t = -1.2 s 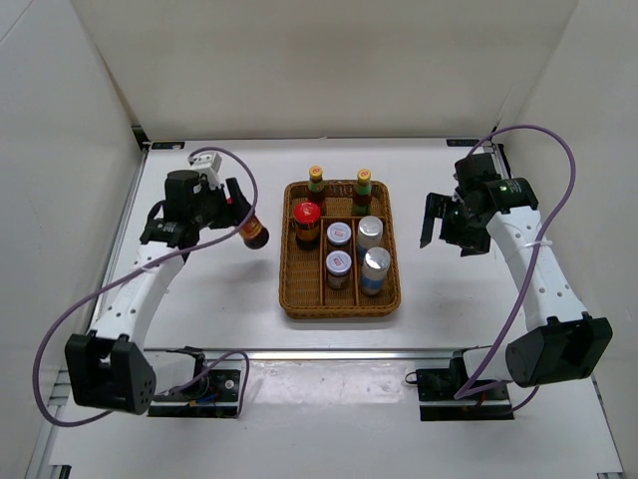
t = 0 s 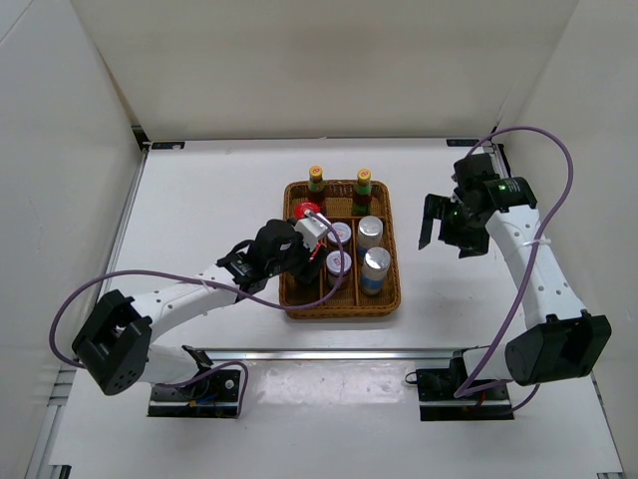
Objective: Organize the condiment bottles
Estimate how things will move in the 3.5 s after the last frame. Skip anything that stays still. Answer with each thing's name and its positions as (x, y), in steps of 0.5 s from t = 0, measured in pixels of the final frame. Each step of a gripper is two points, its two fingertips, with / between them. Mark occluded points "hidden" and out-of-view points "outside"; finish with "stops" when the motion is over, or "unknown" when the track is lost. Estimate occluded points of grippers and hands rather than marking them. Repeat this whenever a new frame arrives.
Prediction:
robot's left gripper: (304, 245)/(322, 264) (301, 241)/(324, 264) (296, 218)/(323, 241) (217, 200)/(256, 204) (170, 247)/(206, 235) (166, 251)/(199, 237) (190, 250)/(222, 248) (197, 230)/(228, 230)
robot's right gripper: (421, 246)/(459, 254) (423, 247)/(461, 255) (425, 234)/(463, 242) (437, 232)/(477, 240) (434, 234)/(474, 241) (436, 249)/(477, 257) (436, 259)/(478, 264) (442, 255)/(485, 260)

